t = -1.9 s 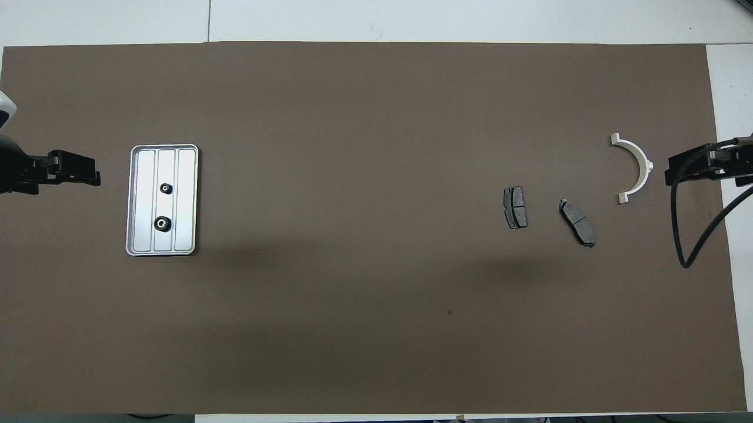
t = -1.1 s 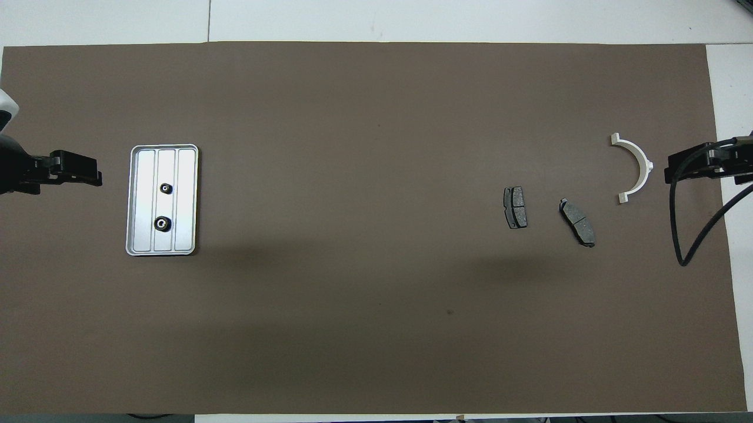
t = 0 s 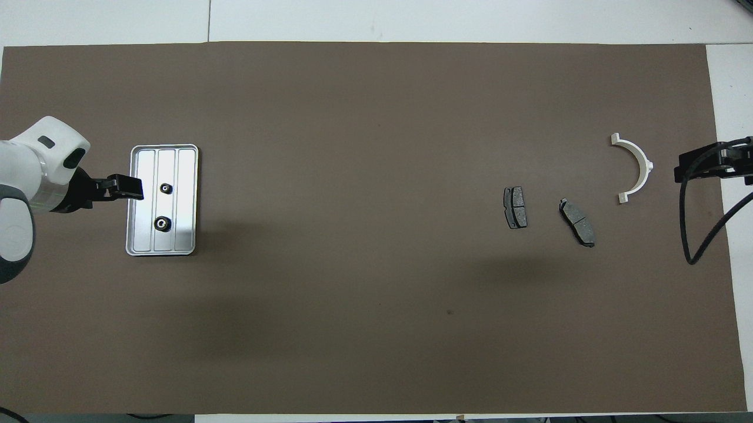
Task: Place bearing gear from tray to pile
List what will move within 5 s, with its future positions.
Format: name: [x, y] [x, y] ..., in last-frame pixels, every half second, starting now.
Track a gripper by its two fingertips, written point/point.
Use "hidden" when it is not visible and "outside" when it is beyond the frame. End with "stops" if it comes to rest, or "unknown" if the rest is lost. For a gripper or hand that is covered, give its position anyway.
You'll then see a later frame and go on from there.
robot's left gripper: [138, 192]/[90, 201] [160, 203]/[128, 209] [166, 206]/[140, 211] [171, 212]/[145, 216] [172, 216]/[147, 220] [171, 219]/[151, 222] [167, 213]/[152, 216] [258, 186]/[242, 193] [355, 188]/[342, 196] [358, 192]/[345, 200] [357, 194]/[345, 202]
robot's right gripper: [747, 177]/[681, 174] outside/[711, 176] outside/[716, 163] outside/[715, 148] outside/[716, 149] outside/[710, 153] outside/[695, 158] [744, 166]/[680, 166] [742, 170]/[679, 171] [738, 165]/[674, 165] [670, 166]/[610, 166]

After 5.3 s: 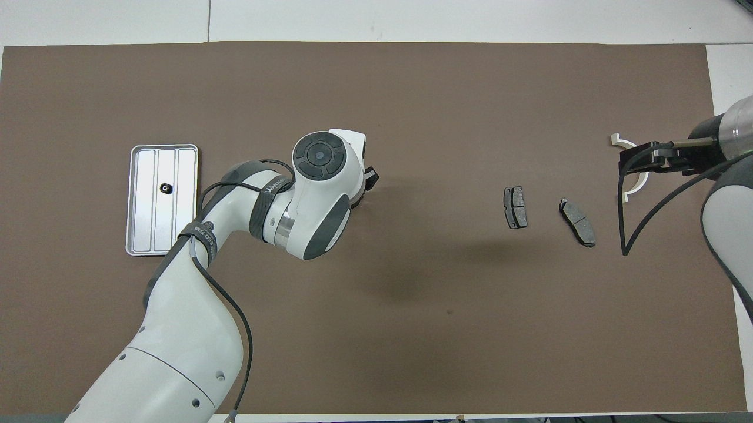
robot's left gripper: [357, 193]/[345, 201] [351, 178]/[326, 199] [269, 175]/[228, 193] [192, 176]/[157, 182] [177, 180]/[146, 183] [178, 185]/[148, 188] [177, 185]/[152, 187] [171, 185]/[160, 186] [169, 185]/[159, 186] [164, 179]/[153, 180] [174, 177]/[164, 179]
robot's right gripper: [683, 168]/[623, 168] [667, 166]/[608, 168] [579, 161]/[523, 163] [466, 174]/[416, 175] [401, 177]/[355, 175] [377, 184]/[334, 182] [373, 187]/[331, 185] [376, 197]/[336, 195] [373, 202]/[333, 201] [369, 204]/[337, 203] [361, 201]/[347, 201]

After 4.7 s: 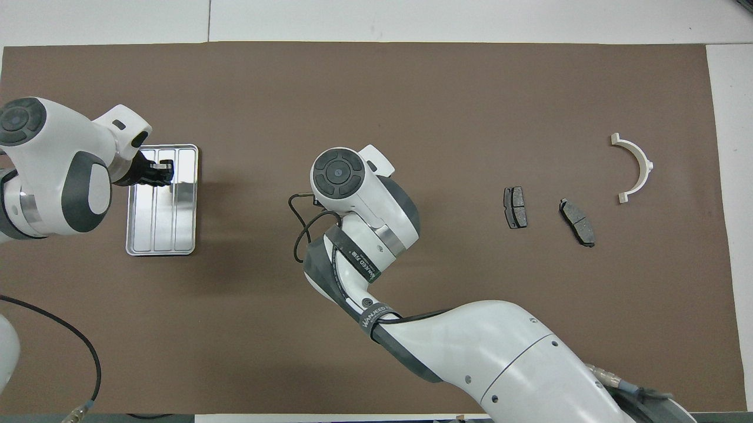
robot's left gripper: [165, 178]/[154, 180] [192, 176]/[181, 179] [279, 180]/[269, 185] [345, 202]/[336, 207] [343, 204]/[334, 208] [347, 199]/[323, 211] [248, 161]/[204, 185] [147, 184]/[90, 205] [131, 200]/[72, 218] [109, 196]/[51, 217] [93, 187]/[34, 202]
robot's right gripper: [363, 203]/[342, 203] [371, 191]/[356, 191] [518, 132]/[501, 134] [571, 142]/[556, 145] [568, 168]/[553, 171] [584, 169]/[570, 173] [590, 170]/[566, 176] [587, 151]/[547, 163] [510, 147]/[465, 156] [411, 188]/[366, 191] [381, 203]/[338, 204]

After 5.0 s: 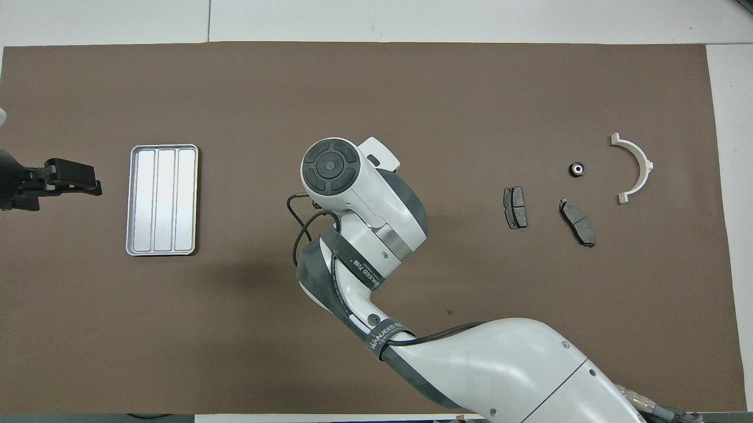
robot's left gripper: [93, 187]/[34, 202] [112, 190]/[50, 199] [113, 190]/[52, 199] [114, 190]/[53, 199] [115, 190]/[53, 198] stops
robot's right gripper: [380, 203]/[338, 204] [372, 196]/[330, 196] [364, 203]/[323, 204] [360, 206]/[322, 207] [350, 210]/[333, 210] [375, 192]/[365, 192] [491, 134]/[479, 136] [543, 151]/[532, 154] [551, 171]/[541, 174] [550, 176]/[540, 179] [574, 158]/[536, 170]

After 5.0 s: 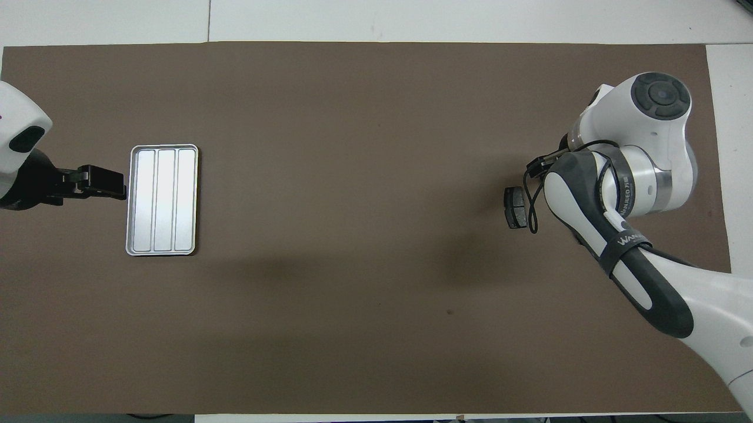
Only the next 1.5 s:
robot's right gripper: [575, 157]/[537, 169] [664, 108]/[609, 119] outside/[706, 152] [744, 181]/[677, 185]

